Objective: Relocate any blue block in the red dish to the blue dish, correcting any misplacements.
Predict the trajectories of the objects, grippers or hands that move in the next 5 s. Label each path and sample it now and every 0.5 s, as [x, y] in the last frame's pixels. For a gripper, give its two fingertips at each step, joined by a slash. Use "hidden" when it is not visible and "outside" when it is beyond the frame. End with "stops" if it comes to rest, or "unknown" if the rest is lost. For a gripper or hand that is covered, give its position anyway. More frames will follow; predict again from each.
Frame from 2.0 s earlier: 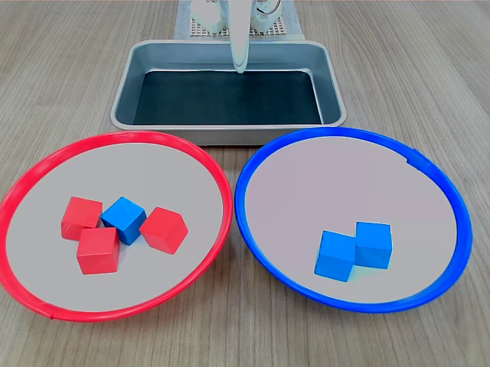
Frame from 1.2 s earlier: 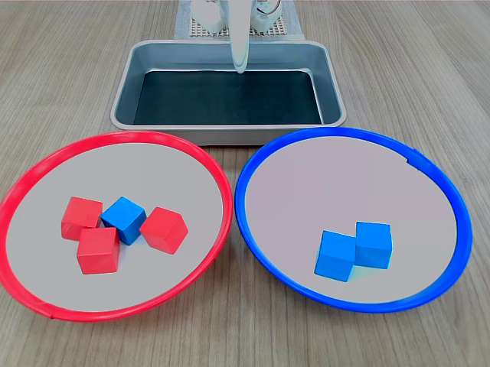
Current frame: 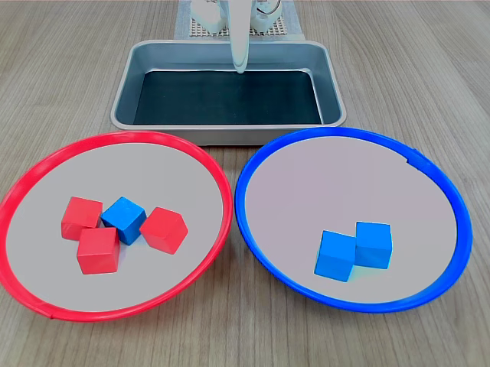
red block: [98, 251] [98, 251] [98, 251] [98, 251] [98, 251] [98, 251] [98, 251] [98, 252] [100, 257] [102, 262] [103, 265]
white robot gripper: [240, 67]/[240, 72] [229, 32]/[232, 40] [185, 61]/[196, 63] [118, 133]/[141, 123] [86, 183]/[119, 164] [109, 201]/[146, 179] [106, 214]/[143, 190] [97, 226]/[134, 201] [96, 231]/[134, 207] [96, 237]/[134, 214] [104, 230]/[141, 208]

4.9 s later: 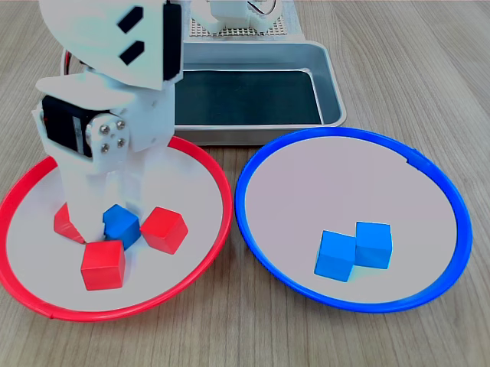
blue block: [119, 227] [160, 168] [201, 109] [241, 50] [281, 103] [320, 155] [345, 192] [336, 215] [333, 219] stops
red block: [75, 222] [82, 223] [89, 224] [96, 225] stops
white robot gripper: [95, 242]/[134, 219] [138, 183]/[169, 164] [181, 125]/[203, 109] [224, 67]/[238, 54] [270, 122]/[275, 103] [315, 176]/[312, 152] [345, 216]/[337, 187] [344, 215]/[329, 182] [313, 136]/[305, 127] [277, 91]/[274, 91] [242, 59]/[243, 63]

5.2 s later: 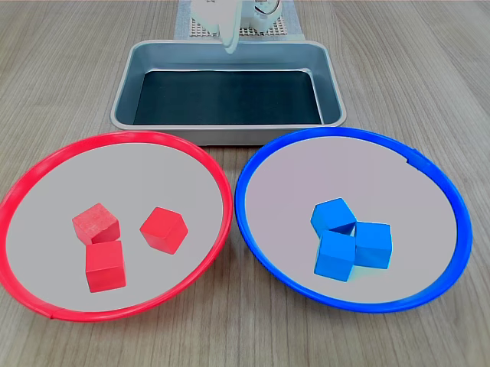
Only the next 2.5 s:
white robot gripper: [228, 47]/[230, 52] [230, 58]/[232, 63] [230, 63]/[232, 68] stops

